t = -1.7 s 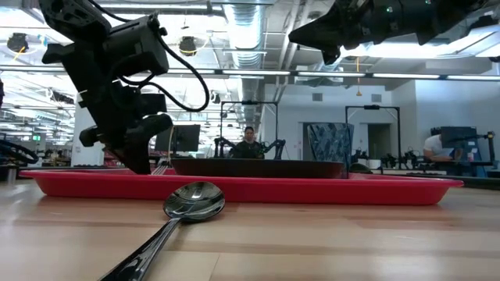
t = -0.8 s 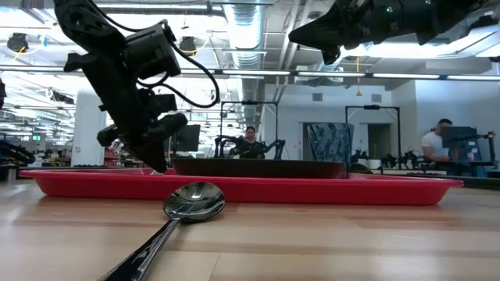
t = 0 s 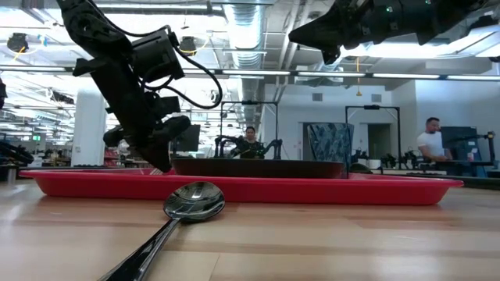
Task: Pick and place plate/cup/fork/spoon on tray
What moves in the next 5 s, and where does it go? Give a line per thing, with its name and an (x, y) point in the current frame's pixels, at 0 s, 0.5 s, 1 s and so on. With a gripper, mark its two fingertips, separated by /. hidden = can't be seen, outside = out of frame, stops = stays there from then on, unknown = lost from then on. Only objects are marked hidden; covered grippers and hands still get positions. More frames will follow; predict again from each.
robot's left gripper: (167, 171)/(167, 171) (162, 171)/(162, 171) (163, 146)/(163, 146) (132, 175)/(132, 175) (135, 176)/(135, 176) (143, 160)/(143, 160) (149, 150)/(149, 150) (139, 106)/(139, 106) (136, 92)/(132, 83) (136, 168)/(132, 156) (169, 184)/(177, 175)
robot's right gripper: (290, 36)/(290, 36) (290, 36)/(290, 36) (290, 36)/(290, 36) (290, 36)/(290, 36) (290, 36)/(290, 36) (290, 36)/(290, 36) (290, 37)/(290, 38) (293, 32)/(292, 33) (303, 23)/(303, 24) (306, 17)/(306, 18) (304, 21)/(304, 22)

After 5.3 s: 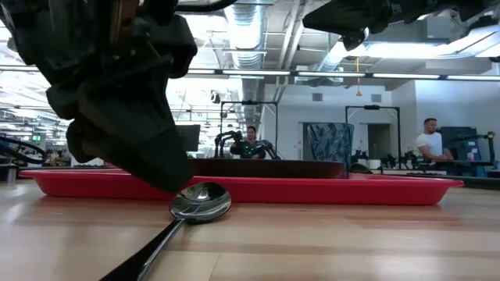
metal spoon: (170, 230) (184, 232) (184, 232) (184, 232) (184, 232) (184, 232) (181, 231) (176, 231) (171, 232) (185, 231) (216, 173)
robot's left gripper: (177, 187)/(185, 178) (199, 193)/(209, 185) (198, 166)/(204, 155) (144, 64)/(141, 60) (117, 21)/(116, 21) (115, 41)/(115, 41) (113, 45)/(113, 45) stops
robot's right gripper: (304, 21)/(304, 22) (304, 20)/(304, 21) (309, 14)/(309, 15) (347, 15)/(347, 16) (320, 80)/(318, 99) (229, 166)/(253, 194) (207, 174)/(233, 192) (203, 177)/(222, 189) (198, 205)/(215, 216) (189, 211)/(194, 214) (181, 126)/(183, 128)

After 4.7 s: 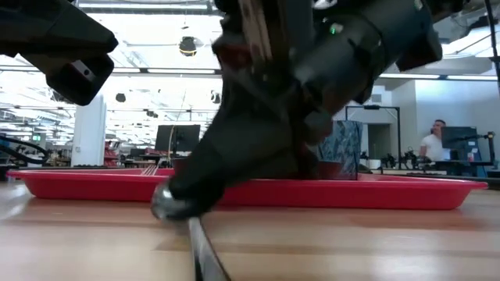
metal spoon: (195, 231) (230, 133) (207, 74) (200, 59) (200, 56) (200, 54) (199, 53) (185, 82) (166, 118) (149, 150) (140, 168)
robot's left gripper: (110, 43)/(110, 42) (118, 46)/(118, 46) (164, 45)/(163, 36) (187, 31)/(197, 22) (200, 50)/(210, 45) (209, 57)/(214, 54) (210, 57)/(210, 57) (176, 61)/(176, 61) (159, 127)/(159, 127) (153, 155)/(153, 155) (158, 174)/(158, 173)
robot's right gripper: (188, 195)/(190, 196) (204, 70)/(205, 72) (244, 45)/(244, 45) (243, 30)/(243, 30) (240, 17)/(240, 17) (240, 17)/(240, 17) (235, 13)/(241, 18) outside (284, 49)/(286, 50) (283, 48)/(284, 48) (279, 42)/(280, 43)

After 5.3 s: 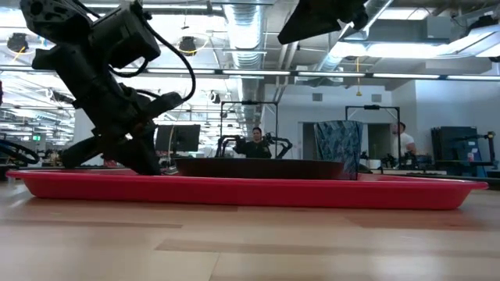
robot's left gripper: (157, 178)/(158, 178) (150, 180)/(153, 179) (151, 175)/(157, 172) (159, 125)/(162, 122) (116, 80)/(116, 80) (86, 42)/(86, 41) (92, 35)/(92, 35) (102, 31)/(102, 31) (118, 30)/(118, 30) (120, 33)/(120, 33) (120, 34)/(120, 34)
robot's right gripper: (279, 41)/(280, 41) (278, 39)/(279, 39) (278, 39)/(279, 39) (270, 83)/(270, 83) (496, 115)/(494, 116) (479, 199)/(478, 199) (482, 200)/(481, 200) (459, 131)/(458, 131) (277, 133)/(277, 133) (249, 169)/(249, 169) (225, 155)/(225, 155)

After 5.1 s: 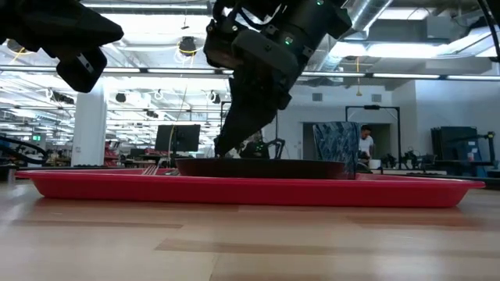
robot's left gripper: (120, 33)/(120, 33) (124, 28)/(124, 28) (149, 45)/(149, 45) (167, 64)/(167, 64) (153, 62)/(153, 62) (136, 65)/(136, 65) (135, 76)/(135, 76) stops
robot's right gripper: (219, 152)/(220, 152) (211, 103)/(211, 103) (281, 43)/(280, 44) (345, 35)/(345, 35) (382, 47)/(382, 47) (399, 61)/(399, 61) (387, 77)/(386, 78) stops

